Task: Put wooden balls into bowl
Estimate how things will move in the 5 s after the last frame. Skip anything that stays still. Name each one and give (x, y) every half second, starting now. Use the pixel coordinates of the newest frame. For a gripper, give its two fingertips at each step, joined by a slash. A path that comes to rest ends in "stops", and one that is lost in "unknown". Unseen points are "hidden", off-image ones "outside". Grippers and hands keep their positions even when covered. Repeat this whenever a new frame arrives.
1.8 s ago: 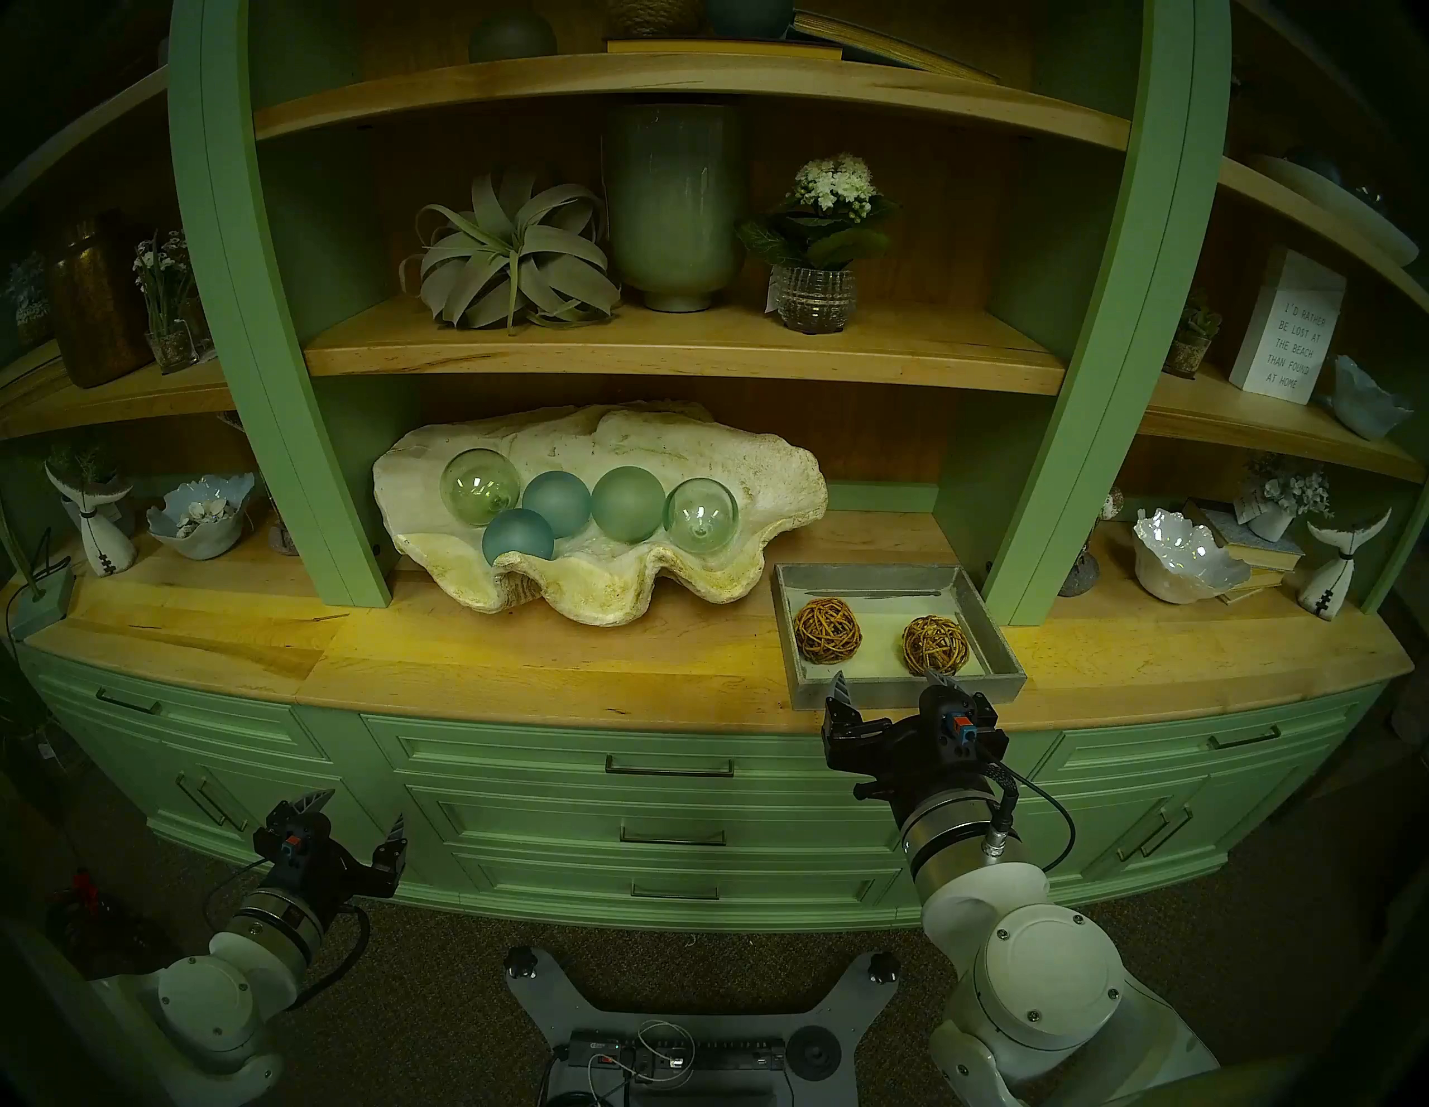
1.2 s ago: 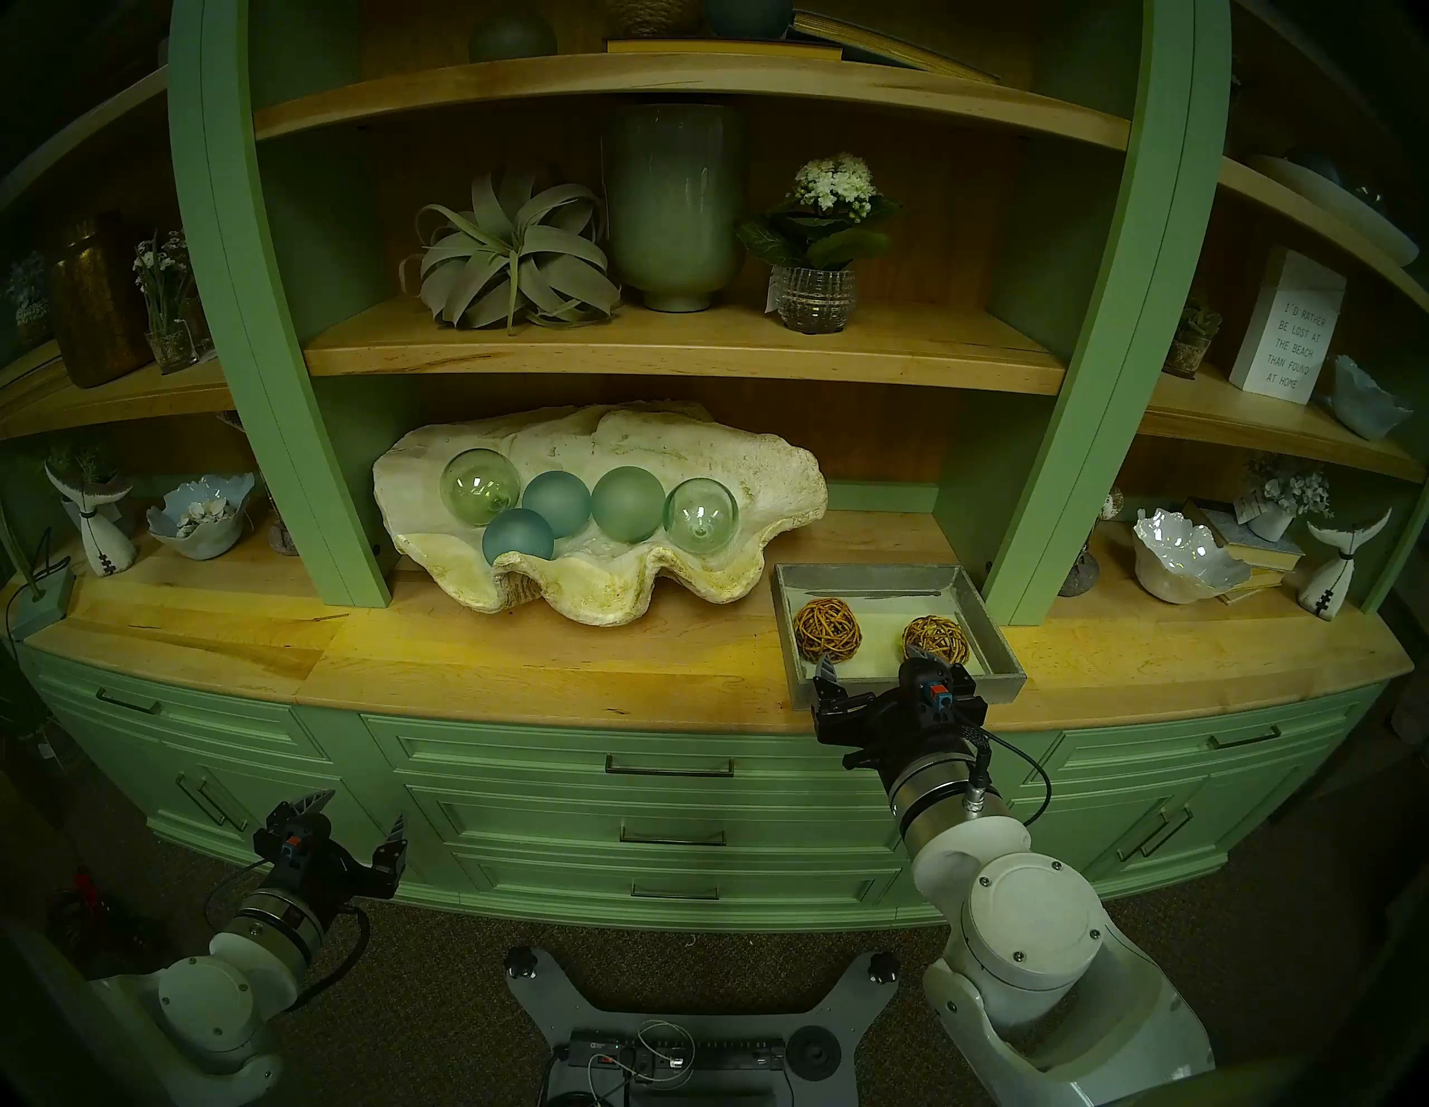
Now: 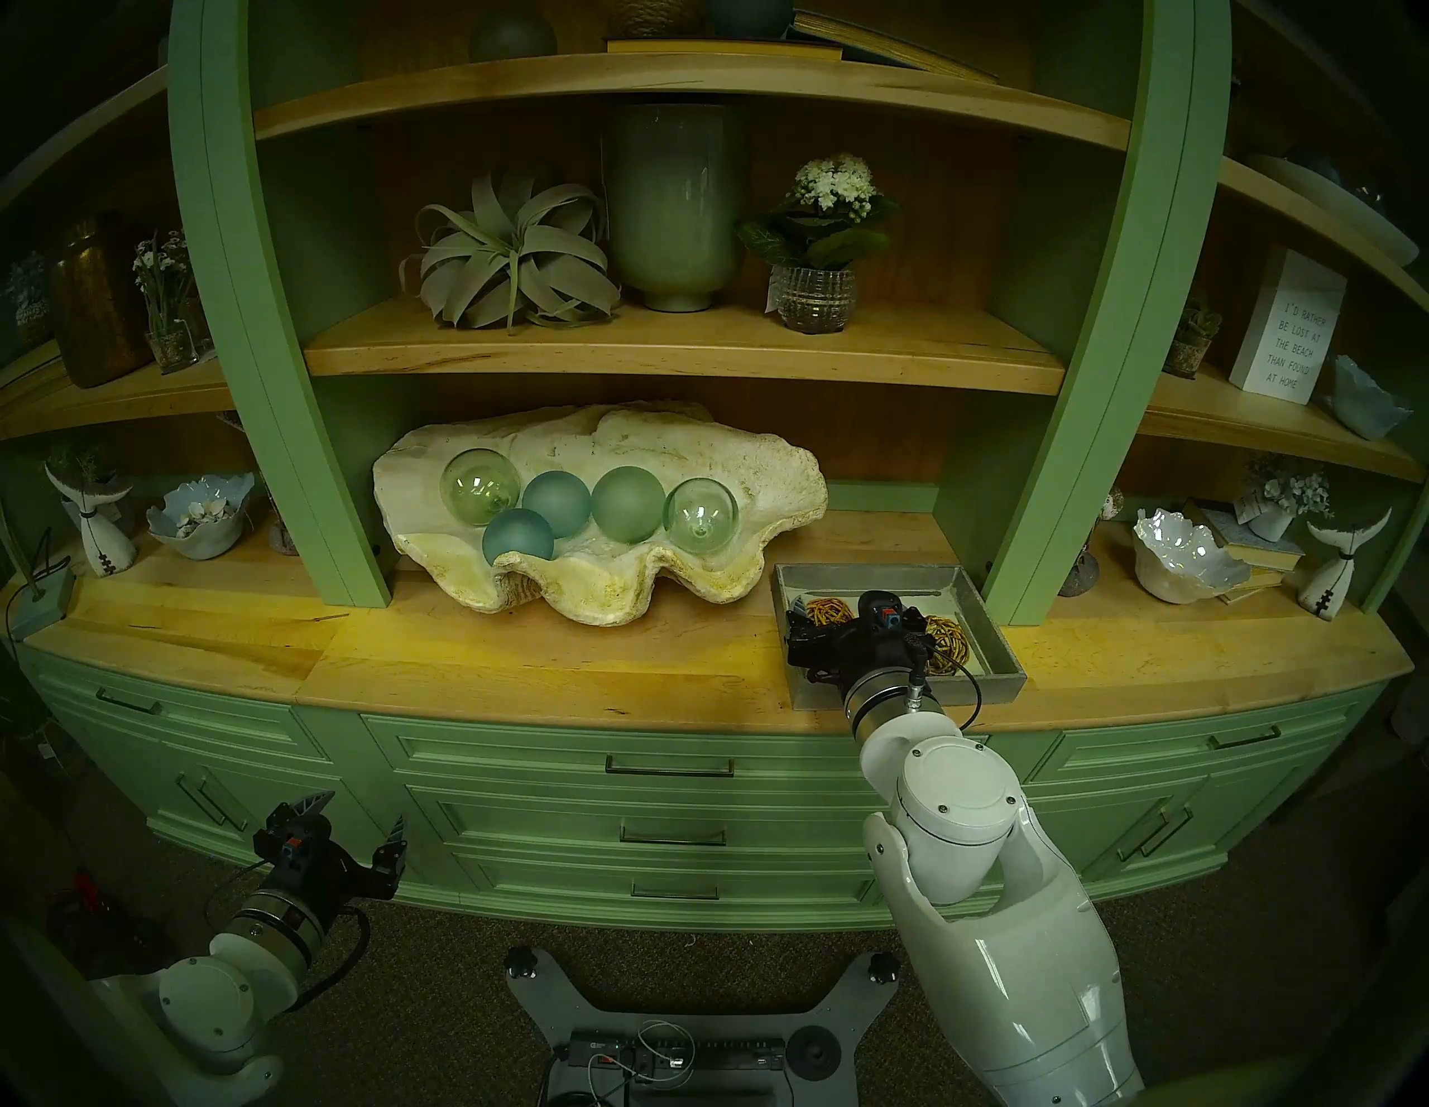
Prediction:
brown wicker ball: (826, 629) (826, 629) (825, 627) (824, 621) (828, 617) (832, 616) (839, 619) (845, 609) (852, 581) (843, 548) (798, 517)
robot's right gripper: (880, 618)/(809, 621) (877, 623)/(808, 624) (868, 641)/(801, 641) (864, 637)/(798, 637) (869, 630)/(804, 630) (865, 629)/(822, 630) (867, 632)/(831, 633) (876, 628)/(840, 629) (877, 594)/(842, 596) (881, 567)/(845, 569) (819, 530)/(782, 536)

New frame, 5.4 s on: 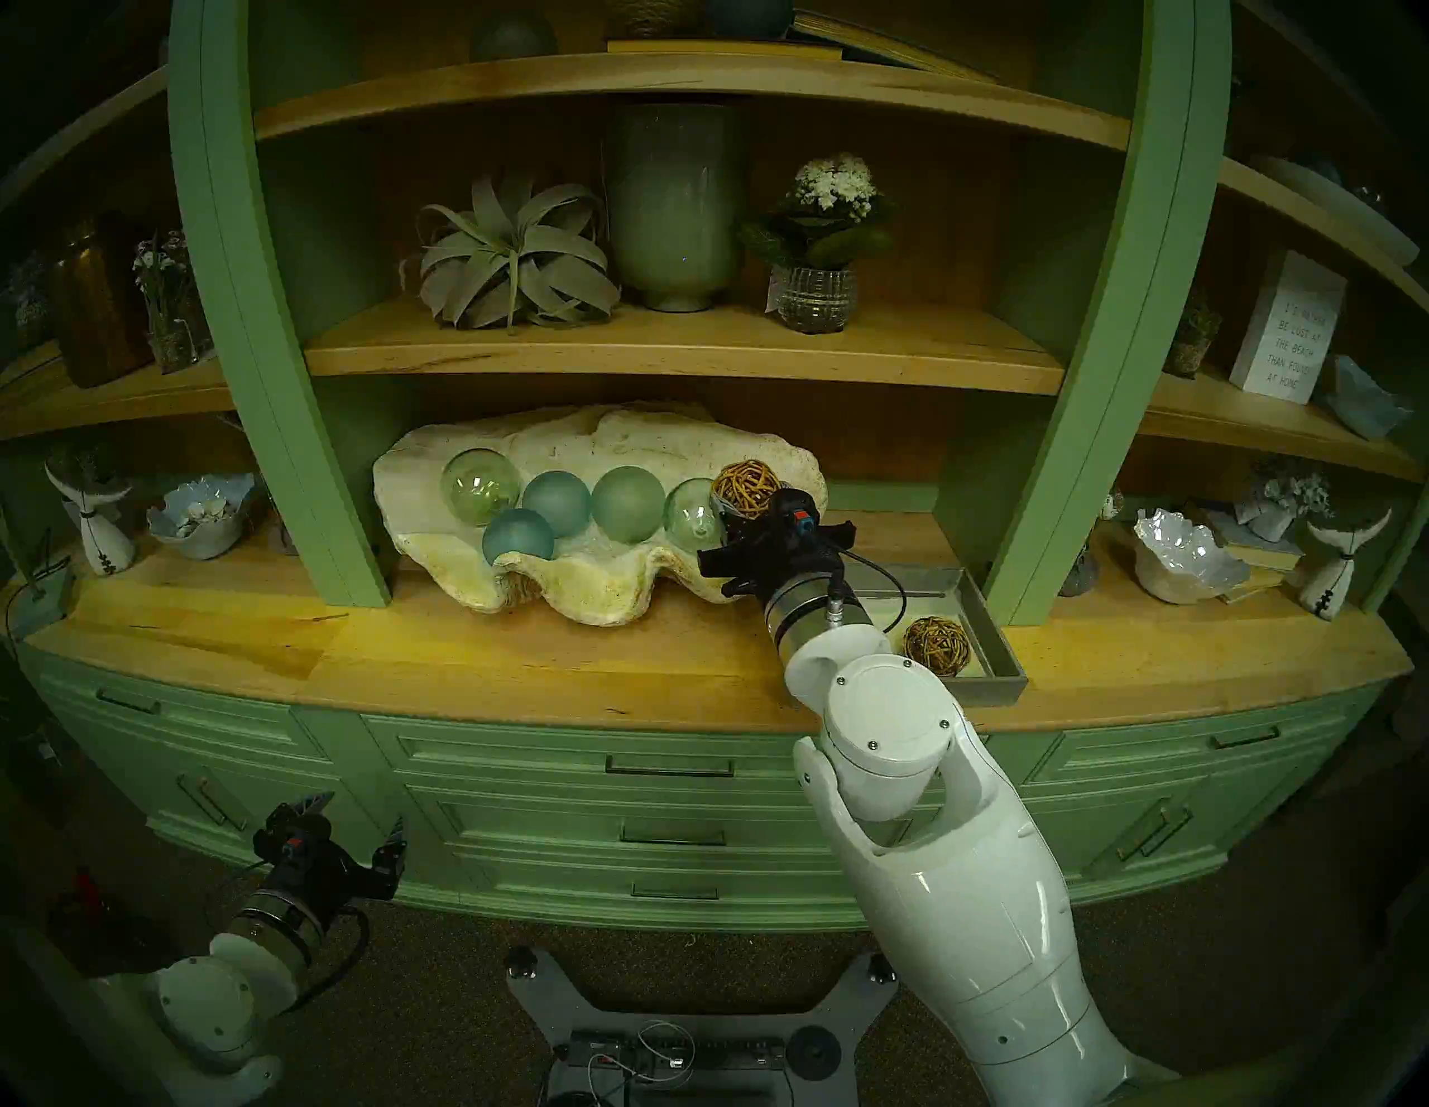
brown wicker ball: (748, 491) (715, 495) (723, 524) (724, 539) (722, 549) (720, 549) (719, 545) (716, 548) stops
robot's right gripper: (776, 511)/(739, 518) (735, 511)/(699, 519) (754, 540)/(718, 547) (754, 561)/(719, 569) (750, 563)/(717, 572) (743, 557)/(711, 565) (750, 554)/(710, 565) (755, 554)/(700, 569) (754, 554)/(692, 572) (749, 547)/(686, 566) (740, 528)/(669, 549)

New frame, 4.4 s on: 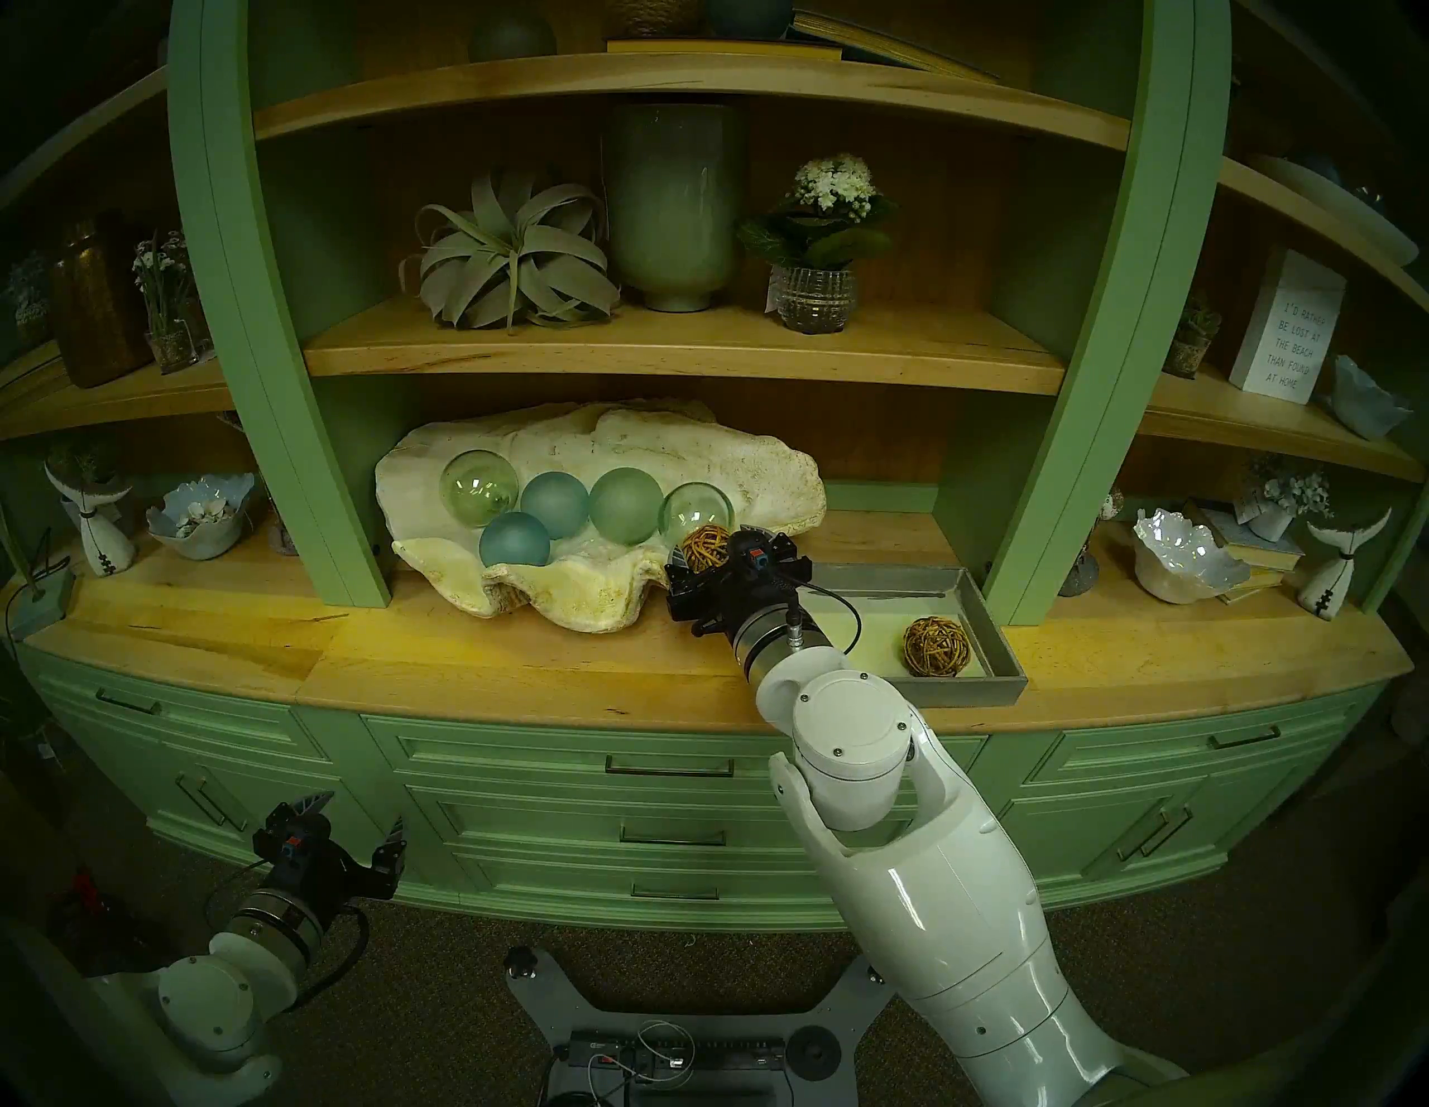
robot's right gripper: (751, 550)/(688, 568) (738, 535)/(668, 556) (782, 489)/(705, 506) (858, 523)/(777, 536) (943, 576)/(859, 585) (996, 643)/(914, 647) (1008, 663)/(932, 663) (997, 636)/(925, 636) (975, 629)/(905, 630) (982, 629)/(912, 628) (971, 649)/(904, 647)

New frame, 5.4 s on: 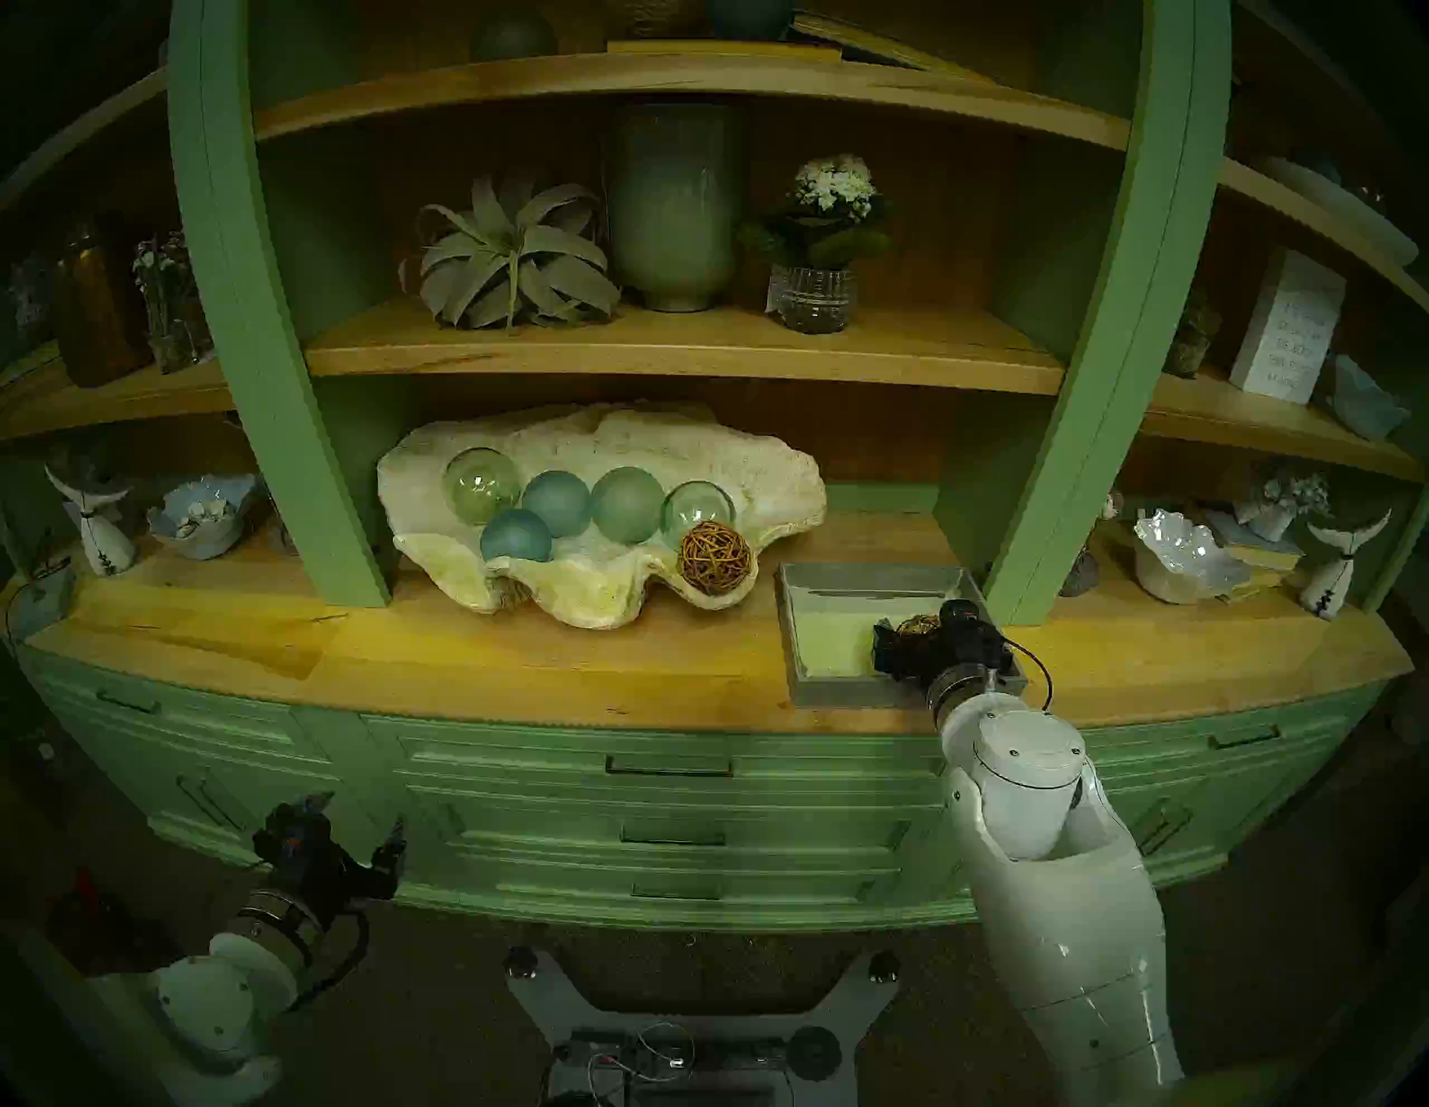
tan wicker ball: (924, 645) (927, 645) (928, 647) (931, 651) (936, 653) (936, 653) (934, 652) (930, 650) (931, 647) (935, 628) (929, 585)
robot's right gripper: (960, 638)/(895, 637) (947, 631)/(907, 630) (935, 621)/(933, 621) (964, 633)/(897, 633) (978, 653)/(909, 653) (991, 658)/(921, 657) (980, 659)/(912, 659) (969, 654)/(902, 656) (955, 654)/(913, 655) (966, 641)/(925, 641) (962, 588)/(920, 588)

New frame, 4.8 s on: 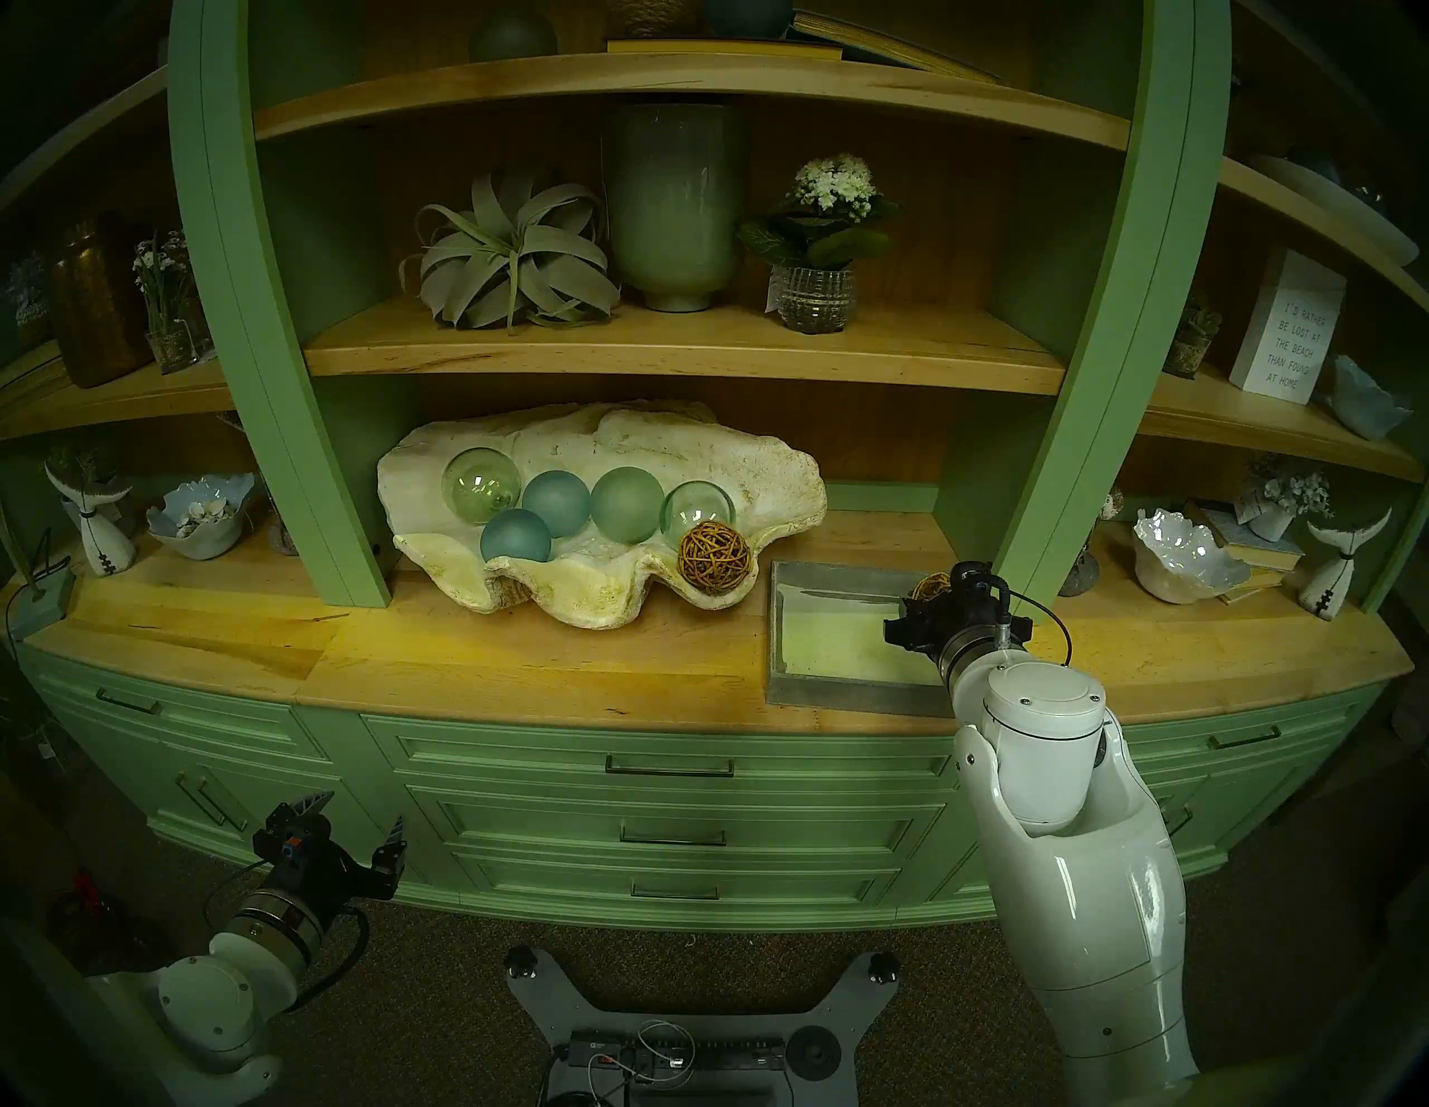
tan wicker ball: (938, 603) (916, 559) (892, 517) (859, 481) (820, 465) (791, 462) (785, 466) (784, 473) (782, 480) (771, 484) (761, 489)
robot's right gripper: (964, 608)/(923, 609) (952, 563)/(910, 563) (916, 536)/(876, 537) (884, 487)/(844, 488) (841, 473)/(802, 476) (812, 465)/(773, 469) (804, 470)/(766, 475) (807, 477)/(768, 481) (806, 484)/(765, 488) (808, 485)/(757, 491) (813, 483)/(750, 490)

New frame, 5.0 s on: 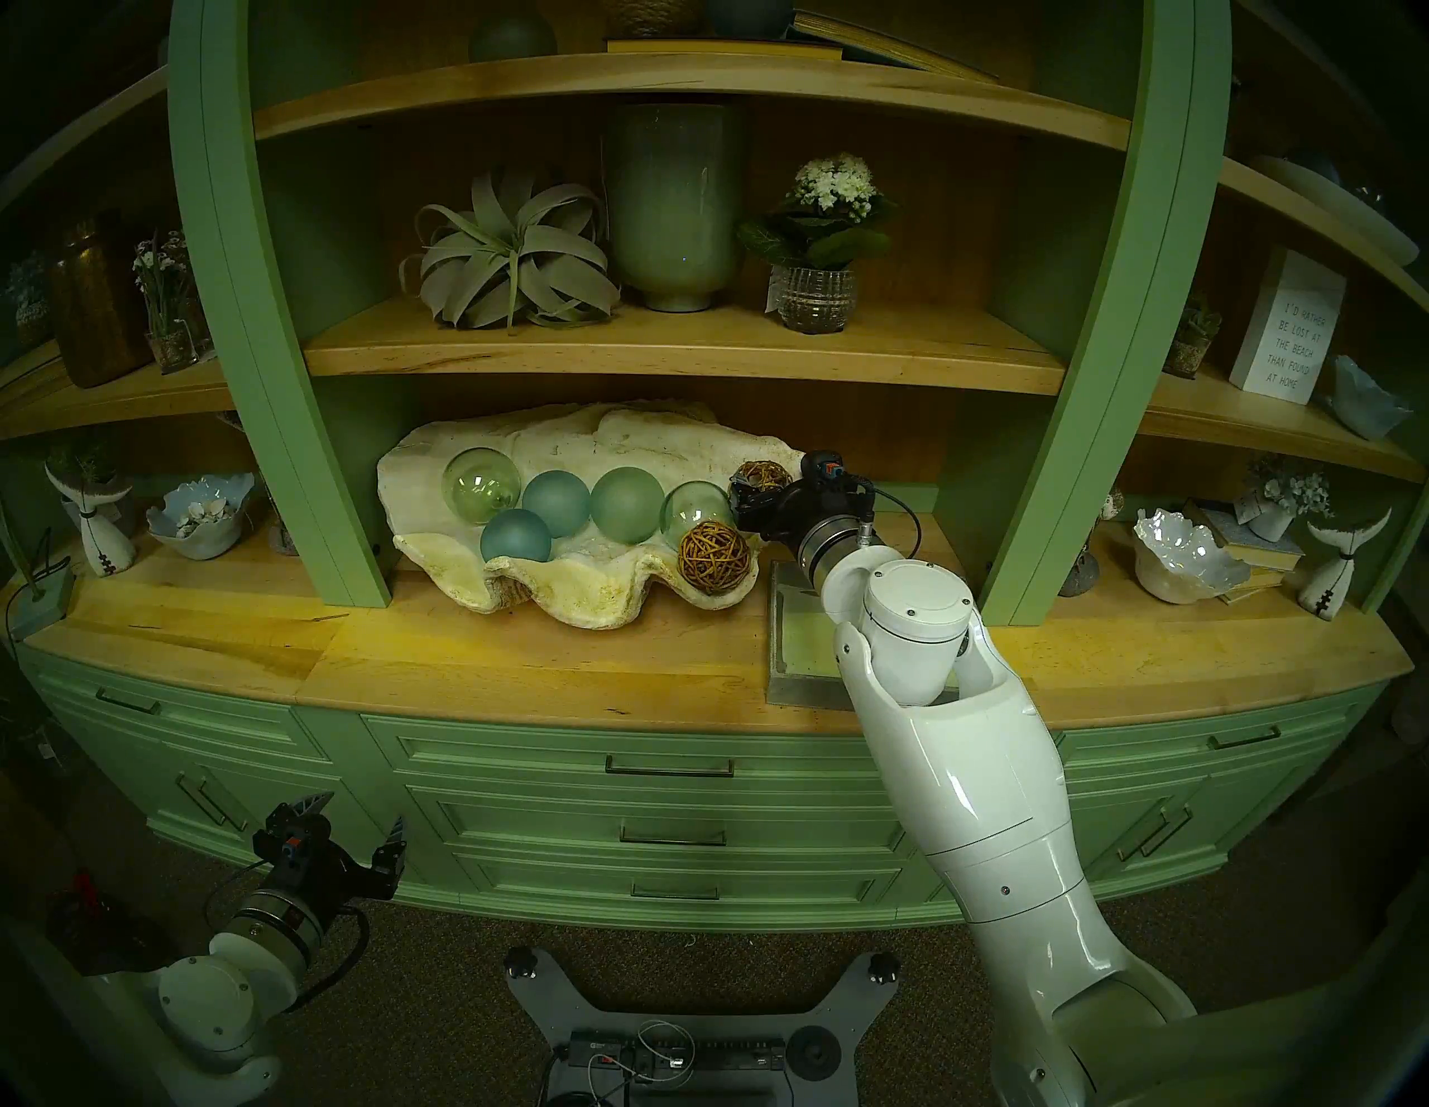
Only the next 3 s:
robot's right gripper: (813, 483)/(750, 490) (820, 458)/(754, 465) (874, 477)/(805, 482) (924, 517)/(853, 519) (951, 573)/(879, 574) (954, 587)/(882, 589) (946, 587)/(876, 590)

